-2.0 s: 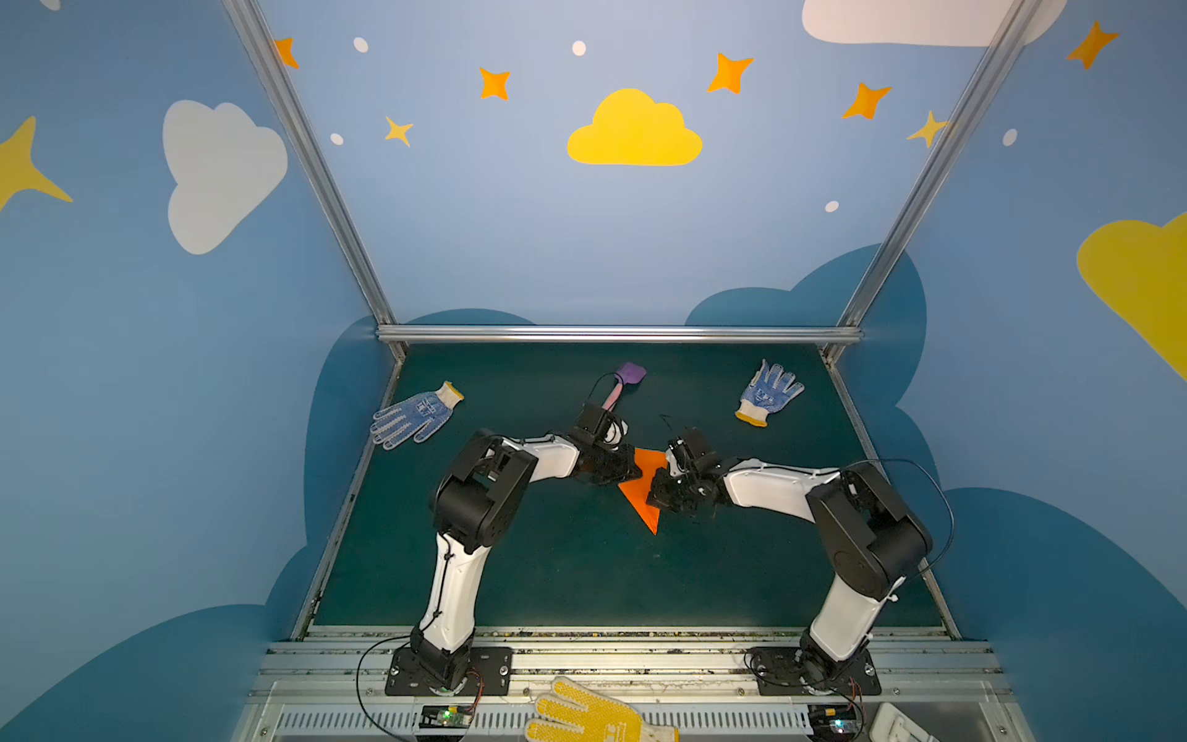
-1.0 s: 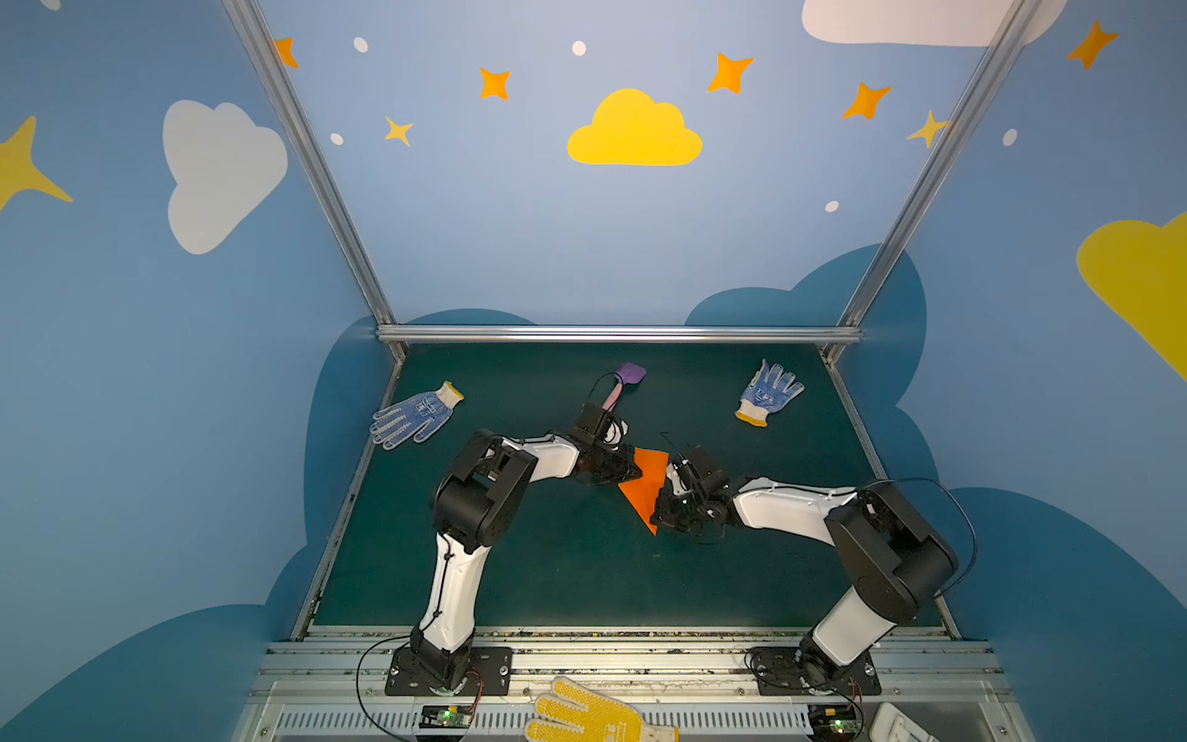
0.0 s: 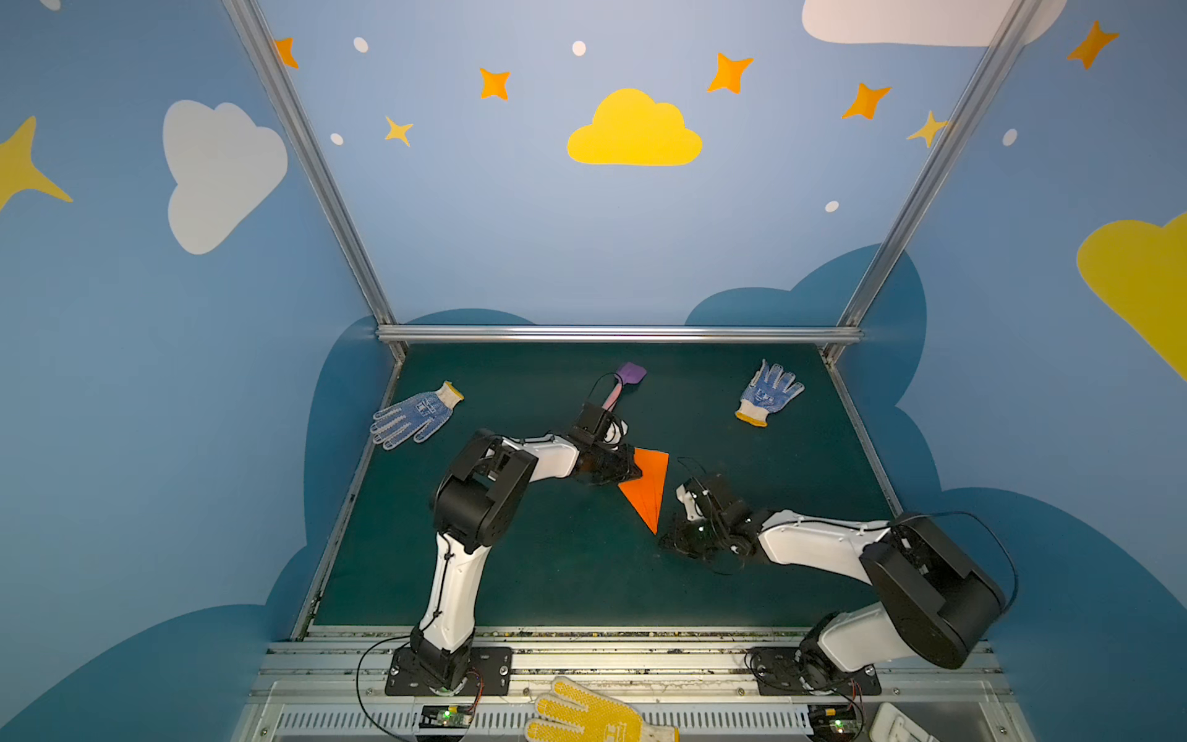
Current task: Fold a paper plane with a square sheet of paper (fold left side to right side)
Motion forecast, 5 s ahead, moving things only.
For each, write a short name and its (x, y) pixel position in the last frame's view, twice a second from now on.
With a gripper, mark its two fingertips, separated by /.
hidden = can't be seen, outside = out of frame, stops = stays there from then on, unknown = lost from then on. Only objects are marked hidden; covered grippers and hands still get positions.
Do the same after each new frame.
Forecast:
orange paper: (645, 484) (645, 484) (645, 484) (645, 484) (645, 482) (644, 481) (655, 478) (690, 455) (667, 495) stops
left gripper: (640, 477)/(642, 471) (644, 466)/(645, 460) (636, 469)/(638, 463) (634, 469)/(636, 464) (634, 469)/(636, 464) (634, 469)/(636, 464) (624, 463)/(628, 455) (585, 454)/(592, 444) (551, 446)/(559, 434) (557, 452)/(564, 439) (660, 494)/(664, 488)
right gripper: (660, 544)/(662, 538) (684, 538)/(686, 531) (670, 527)/(671, 515) (659, 517)/(652, 504) (656, 511)/(645, 497) (655, 507)/(644, 496) (661, 504)/(656, 495) (684, 487)/(680, 474) (664, 527)/(667, 515) (664, 496)/(661, 484) (714, 501)/(707, 491)

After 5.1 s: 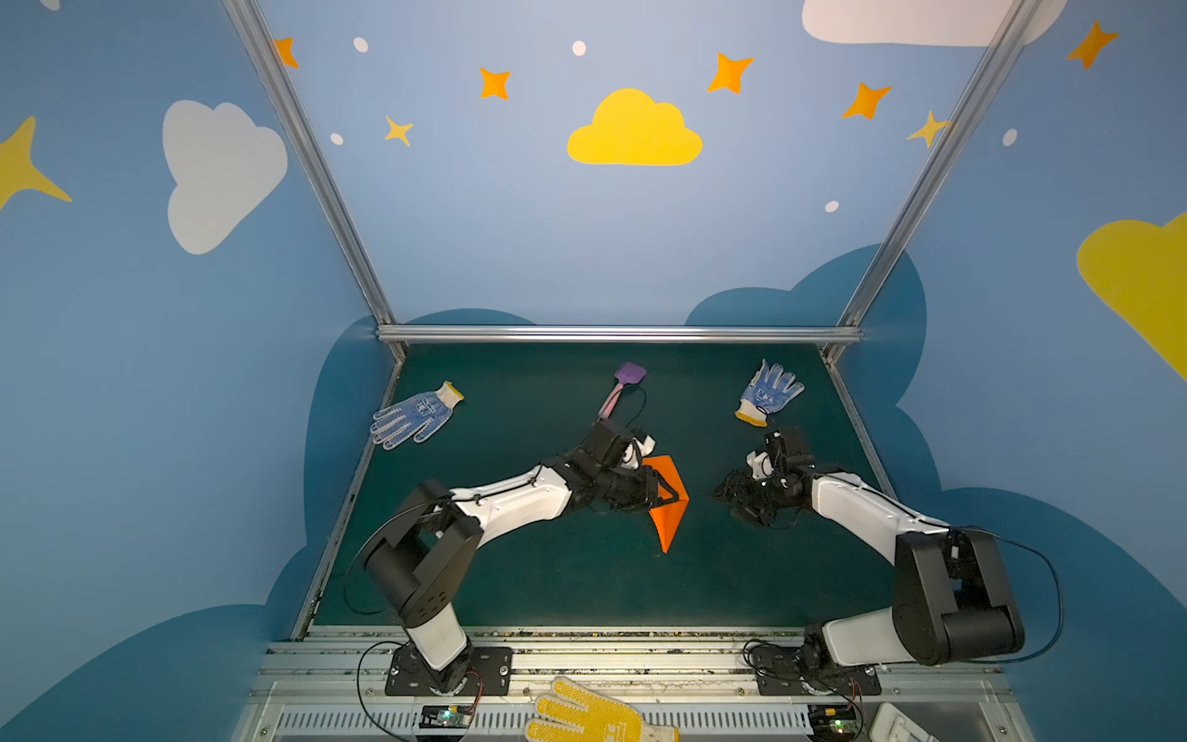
left gripper: (675, 501)/(679, 495) (672, 504)/(676, 499) (670, 508)/(673, 502) (664, 505)/(668, 500) (653, 491)/(656, 485) (641, 476)/(645, 471) (632, 484)/(637, 475) (637, 540)/(647, 519) (641, 564)/(656, 543) (652, 559)/(662, 537) (653, 558)/(662, 536)
right gripper: (721, 503)/(714, 493) (709, 502)/(700, 491) (696, 501)/(686, 489) (687, 504)/(677, 492) (685, 514)/(677, 504) (682, 524)/(677, 516) (677, 521)/(673, 512) (672, 510)/(668, 502) stops

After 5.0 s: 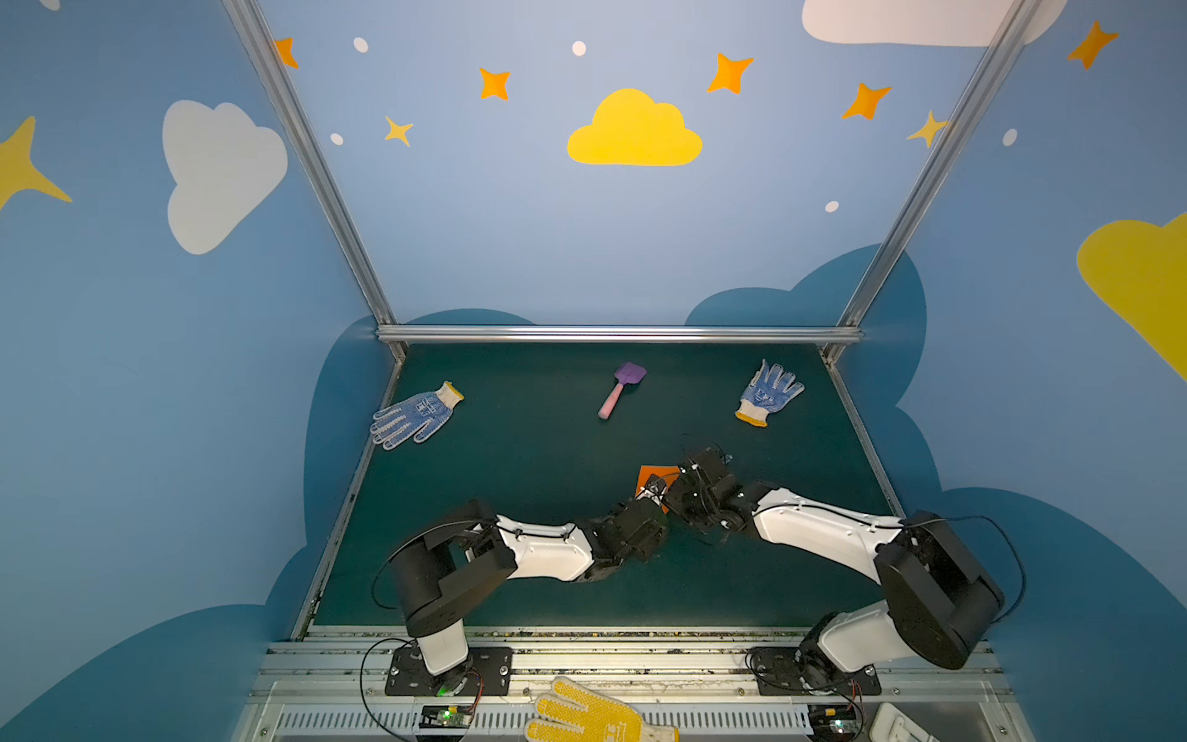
left gripper: (653, 558)/(662, 536) (652, 559)/(662, 537) (652, 560)/(661, 539) (651, 560)/(660, 540) (651, 557)/(660, 535) (650, 555)/(660, 530) (647, 555)/(658, 529) (645, 555)/(657, 529) (635, 550)/(646, 526) stops
right gripper: (668, 505)/(664, 497) (668, 505)/(665, 497) (669, 505)/(665, 497) (670, 505)/(666, 497) (676, 489)/(670, 482) (681, 476)/(674, 468) (681, 475)/(674, 466) (666, 482)/(657, 477) (664, 482)/(653, 477) (662, 482)/(651, 477) (667, 450)/(658, 443)

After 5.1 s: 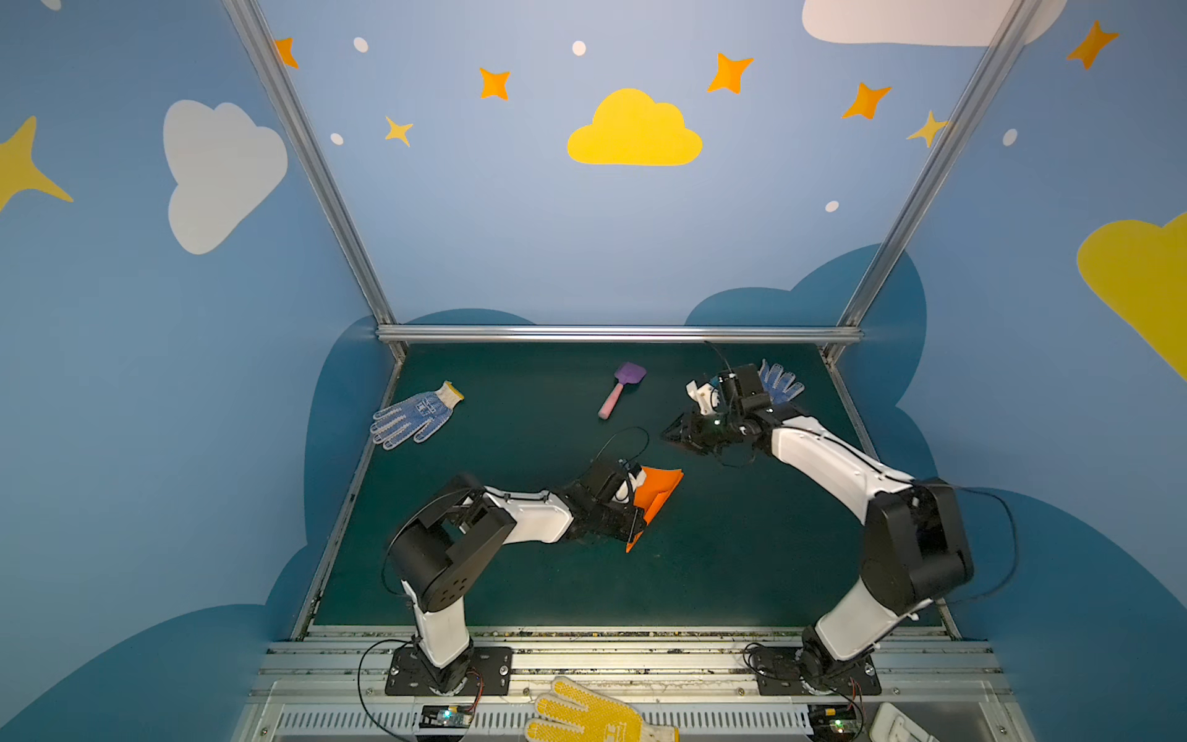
left gripper: (636, 540)/(645, 525) (636, 526)/(643, 517) (635, 524)/(640, 516) (635, 523)/(641, 515) (636, 519)/(643, 511) (634, 514)/(640, 502) (633, 521)/(640, 507) stops
right gripper: (668, 441)/(660, 434) (675, 508)/(670, 501) (661, 507)/(656, 501) (649, 503)/(645, 497) stops

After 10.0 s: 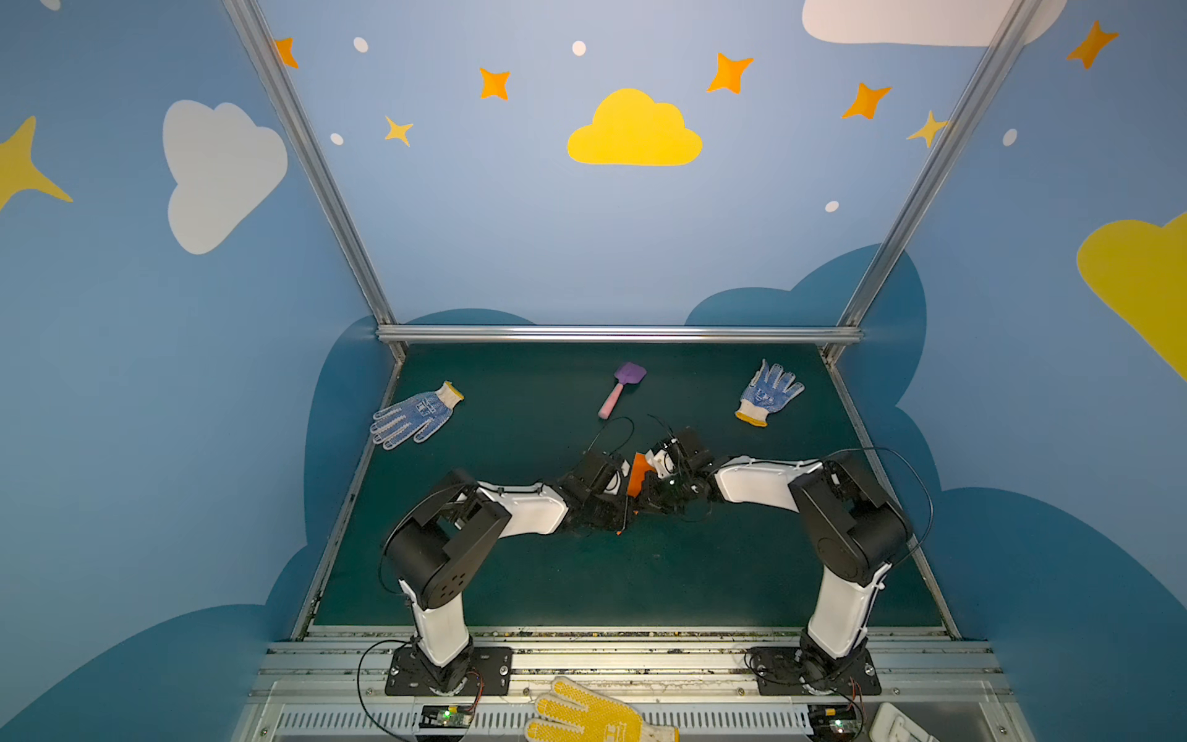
right gripper: (636, 510)/(632, 505) (636, 508)/(632, 503) (636, 510)/(632, 505) (636, 510)/(632, 505) (636, 510)/(632, 505) (638, 508)/(634, 503) (637, 510)/(633, 504) (644, 508)/(640, 502) (669, 494)/(665, 488) (667, 497)/(663, 490) (655, 506)/(652, 499)

